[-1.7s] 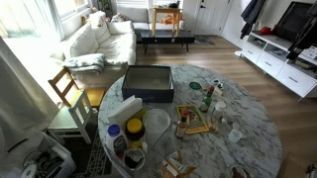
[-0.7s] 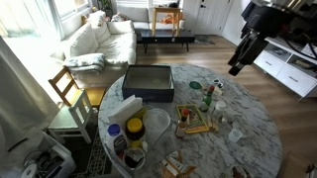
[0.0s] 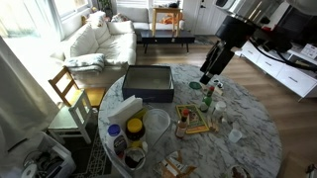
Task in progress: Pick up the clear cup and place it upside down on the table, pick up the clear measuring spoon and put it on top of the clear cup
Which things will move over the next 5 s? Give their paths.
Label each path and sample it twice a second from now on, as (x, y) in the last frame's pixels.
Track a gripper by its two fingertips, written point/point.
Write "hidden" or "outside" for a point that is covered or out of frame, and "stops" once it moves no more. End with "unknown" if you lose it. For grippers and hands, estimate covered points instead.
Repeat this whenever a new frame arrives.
clear plastic cup: (157, 126) (157, 126) (157, 126) (157, 126) (157, 126) (157, 126) (157, 126) (157, 125) (157, 118) (158, 110) (191, 111)
gripper: (203, 72)/(203, 83) (197, 82)/(197, 94) (182, 100)/(179, 115) (180, 107)/(174, 123) (176, 107)/(168, 122) (172, 105)/(162, 117) (166, 110)/(161, 116) (164, 112)/(163, 112) (163, 107)/(162, 107) (165, 91)/(165, 91) (194, 84)/(193, 84)

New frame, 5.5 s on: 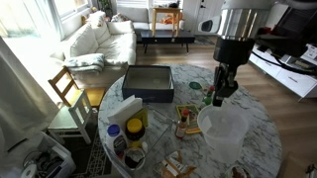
clear plastic cup: (224, 132) (223, 142) (227, 149) (231, 162) (222, 162) (214, 161) (212, 163) (211, 166) stops
gripper: (217, 104)/(217, 105) (216, 114)/(216, 115) (219, 128)/(220, 129) (220, 140)/(221, 141) (210, 139)/(211, 140) (201, 141)/(202, 142) (195, 148)/(197, 151) (187, 138)/(197, 154) (192, 130)/(203, 152) (199, 129)/(209, 151) (202, 121)/(207, 144)

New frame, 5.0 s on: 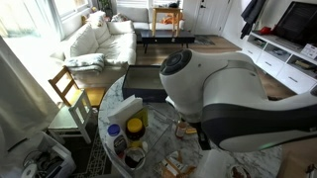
gripper: (202, 121)/(207, 144) (220, 116)/(217, 136) (238, 132)/(230, 150) (237, 132)/(228, 149) (239, 135)/(222, 146) (239, 146)/(216, 148) (235, 150)/(212, 149) (229, 149)/(206, 145) (230, 153)/(207, 148) (228, 158)/(205, 152) (226, 163)/(203, 156)

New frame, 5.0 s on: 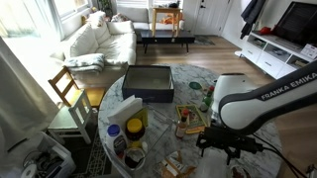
clear plastic cup: (212, 168) (212, 168) (212, 162) (213, 155) (219, 146) (215, 143) (213, 141) (212, 140) (213, 141) (215, 140) (216, 140)
gripper: (226, 163)/(203, 156) (224, 163)/(204, 156) (224, 157)/(205, 151) (225, 143)/(206, 138) (231, 131)/(211, 128) (228, 127)/(208, 124) (226, 125)/(206, 122) (225, 127)/(206, 123) (221, 128)/(201, 125) (222, 125)/(202, 122) (223, 126)/(204, 123)

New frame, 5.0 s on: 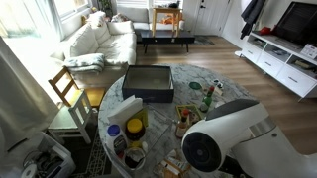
gripper: (223, 126)/(204, 123) (225, 127)/(203, 123) (224, 125)/(202, 120) (228, 126)/(206, 122) (231, 117)/(209, 112) (231, 110)/(209, 104) (223, 104)/(203, 98) (236, 104)/(215, 100) (249, 106)/(229, 103) (254, 116)/(234, 114) (258, 123)/(237, 120)

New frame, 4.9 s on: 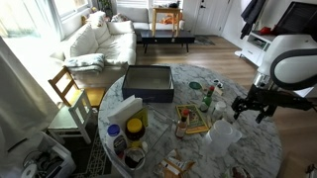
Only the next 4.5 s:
clear measuring spoon: (234, 134) (234, 134) (234, 134) (234, 134) (234, 134) (235, 134) (235, 132) (238, 122) (239, 116) (235, 122)
gripper: (257, 122)/(236, 119) (261, 131)/(242, 126) (256, 132)/(238, 127) (254, 137)/(238, 133) (249, 137)/(237, 134) (243, 137)/(240, 136) (241, 134)/(240, 134) (244, 123)/(244, 123) (247, 113)/(246, 113) (241, 121)/(241, 121)

